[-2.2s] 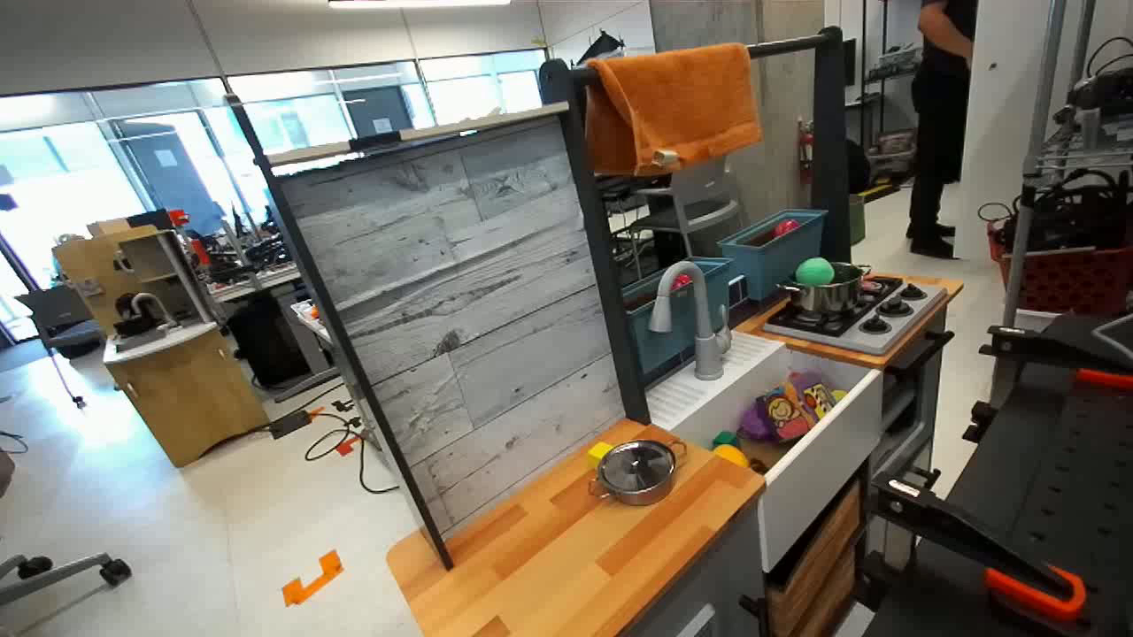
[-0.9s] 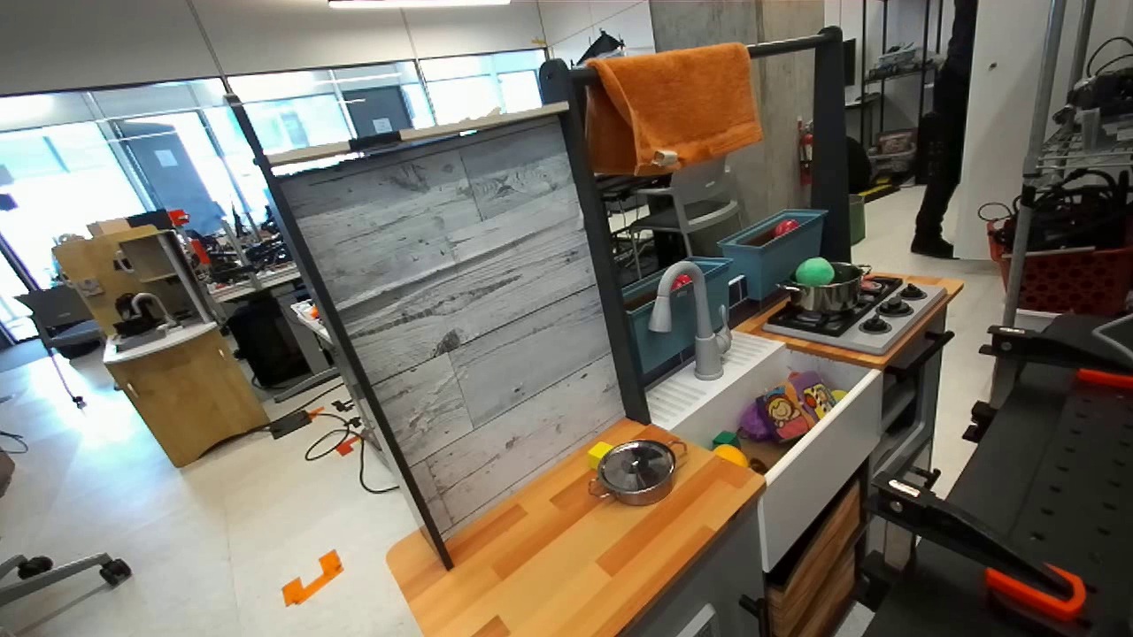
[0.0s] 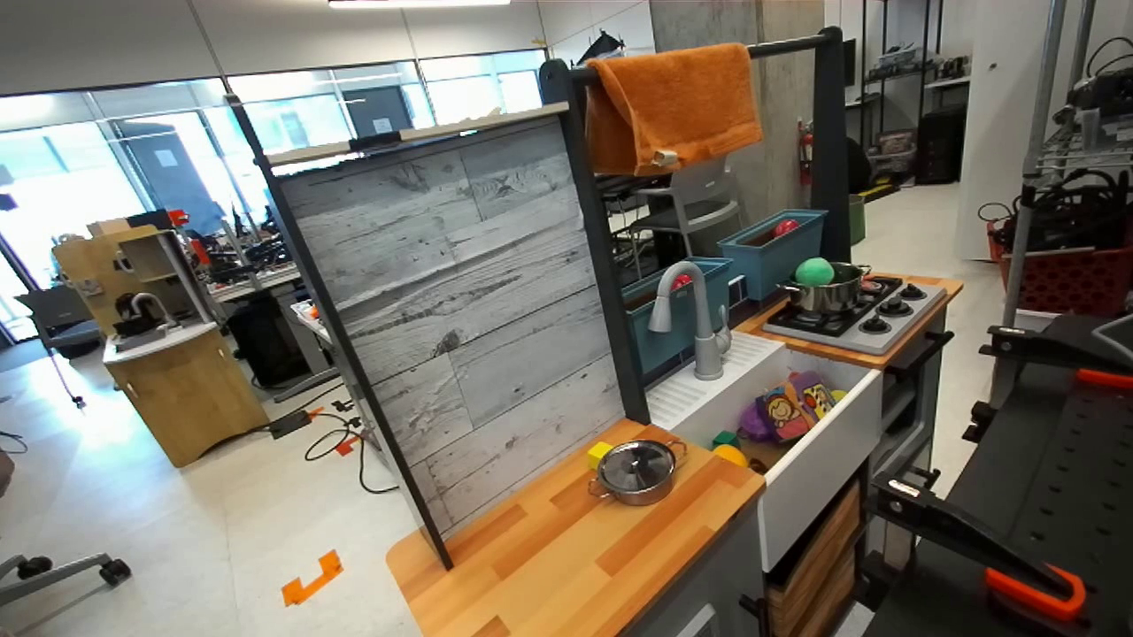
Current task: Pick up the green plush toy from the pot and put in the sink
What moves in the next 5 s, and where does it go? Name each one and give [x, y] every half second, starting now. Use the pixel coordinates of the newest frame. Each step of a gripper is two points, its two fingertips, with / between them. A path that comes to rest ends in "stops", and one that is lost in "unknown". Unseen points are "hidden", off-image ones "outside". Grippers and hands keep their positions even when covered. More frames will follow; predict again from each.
gripper: outside [919, 5]/[880, 4] [893, 49]/[848, 61] [869, 114]/[827, 130] [857, 170]/[819, 186] [863, 188]/[827, 204] [861, 221]/[830, 237] [855, 253]/[829, 270] [843, 252]/[821, 270] [832, 257]/[814, 276] [827, 268]/[819, 277]

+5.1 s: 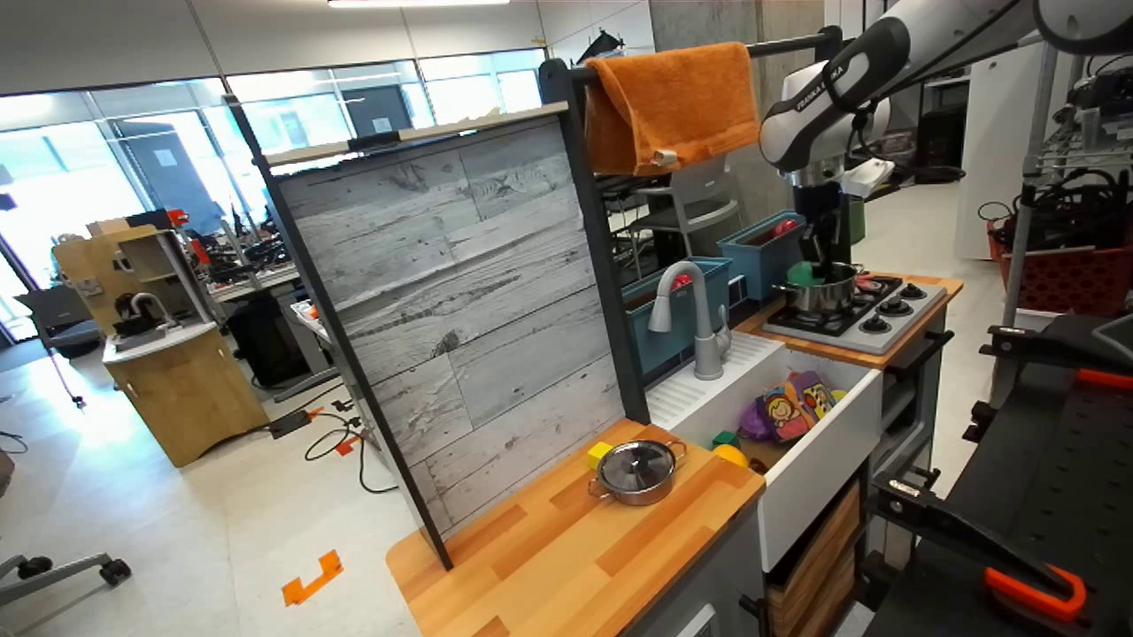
green plush ball: [805, 276] [803, 275] [802, 274] [802, 274] [802, 274] [802, 275] [804, 274] [808, 259] [813, 244] [840, 232] [823, 262]
gripper: [826, 268]/[819, 276] [819, 263]/[819, 263] [821, 256]/[815, 265] [809, 247]/[804, 268] [796, 249]/[792, 271] [805, 250]/[796, 271] [806, 262]/[797, 276] [802, 269]/[800, 272] [817, 236]/[815, 238] [846, 223]/[844, 224] [827, 250]/[825, 250]

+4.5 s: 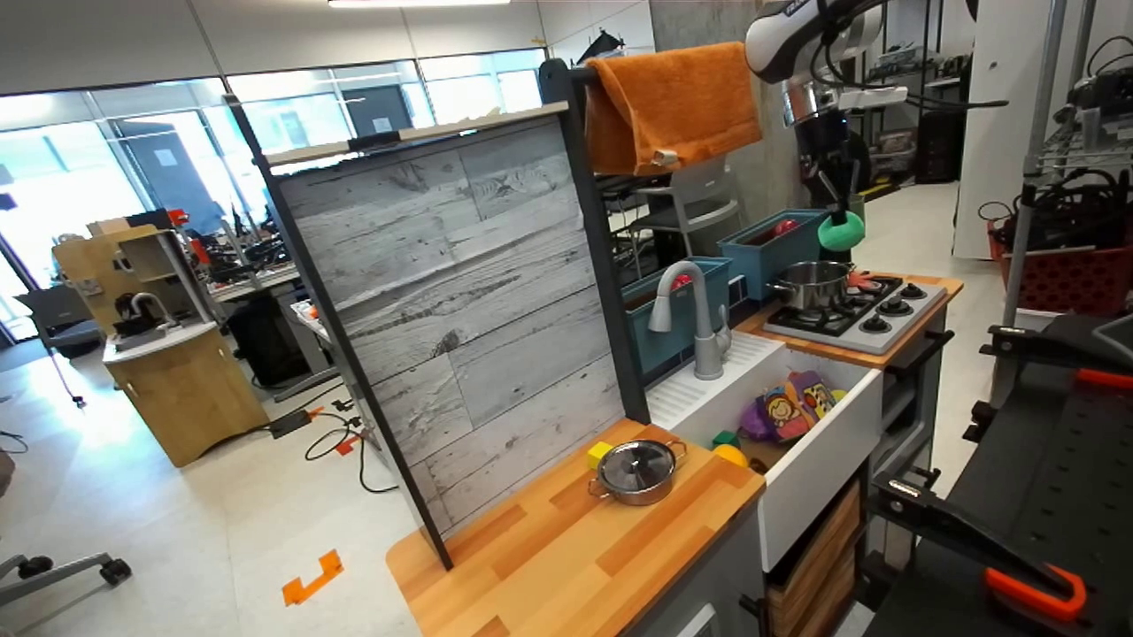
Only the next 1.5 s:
green plush ball: [841, 230] [824, 260] [829, 310] [836, 362]
gripper: [845, 222]/[843, 223] [828, 247]/[826, 247] [821, 273]/[815, 274] [820, 265]/[805, 267]

